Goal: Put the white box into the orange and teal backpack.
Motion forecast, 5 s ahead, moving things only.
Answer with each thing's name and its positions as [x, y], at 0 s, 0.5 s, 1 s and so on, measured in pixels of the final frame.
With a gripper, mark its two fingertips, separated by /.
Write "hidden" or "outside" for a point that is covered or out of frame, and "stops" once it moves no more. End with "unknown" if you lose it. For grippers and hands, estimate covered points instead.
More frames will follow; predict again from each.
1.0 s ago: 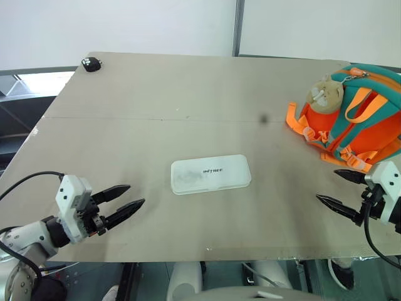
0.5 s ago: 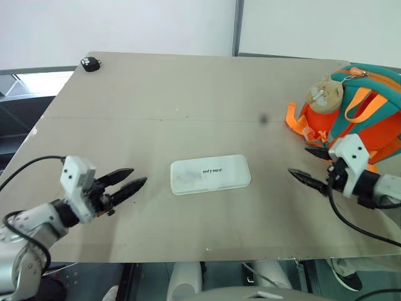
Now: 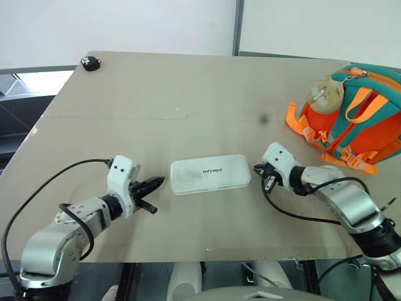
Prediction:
white box: [211, 174] [211, 174] [198, 174] [193, 171] [208, 131] [202, 125] [157, 93] [141, 100] [163, 107] [184, 113] [219, 115]
orange and teal backpack: [358, 117] [358, 117] [358, 117] [358, 117] [358, 117] [356, 114] [308, 110] [266, 119] [270, 124] [273, 128] [276, 130]
beige plush zipper charm: [325, 97] [325, 97] [325, 97] [325, 97] [325, 97] [325, 88] [267, 73] [230, 114] [234, 125] [238, 136] [239, 142]
left gripper: [160, 177]/[165, 178] [158, 187]/[162, 186] [180, 177]/[185, 172] [181, 177]/[185, 174] [197, 142]/[201, 137] [194, 136]/[197, 132] [159, 108]/[160, 103] [137, 122]/[138, 117] [157, 122]/[158, 124] [177, 122]/[178, 131] [213, 117]/[213, 132]
right gripper: [254, 166]/[253, 169] [249, 165]/[249, 168] [237, 164]/[236, 167] [253, 161]/[252, 164] [362, 135]/[331, 140] [341, 104]/[333, 112] [279, 82]/[274, 79] [254, 126]/[250, 128] [259, 134]/[255, 136] [264, 141]/[260, 144] [265, 146]/[261, 149]

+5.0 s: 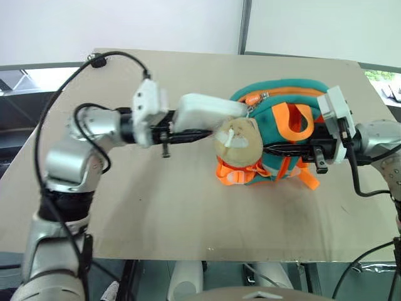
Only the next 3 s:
orange and teal backpack: [276, 130] [268, 128] [274, 124] [269, 116] [260, 105] [255, 105] [253, 108]
beige plush zipper charm: [239, 142] [232, 134] [234, 126] [222, 132] [198, 146] [188, 151] [188, 155]
left gripper: [213, 117]/[213, 132] [226, 105]/[223, 122] [225, 123]/[230, 127] [225, 138]/[230, 134] [201, 149]/[205, 146] [177, 156]/[187, 159] [155, 162]/[174, 175]
right gripper: [265, 146]/[261, 149] [258, 145]/[254, 147] [256, 139]/[252, 141] [266, 122]/[263, 125] [282, 95]/[280, 98] [303, 103]/[293, 116] [322, 124]/[301, 151]

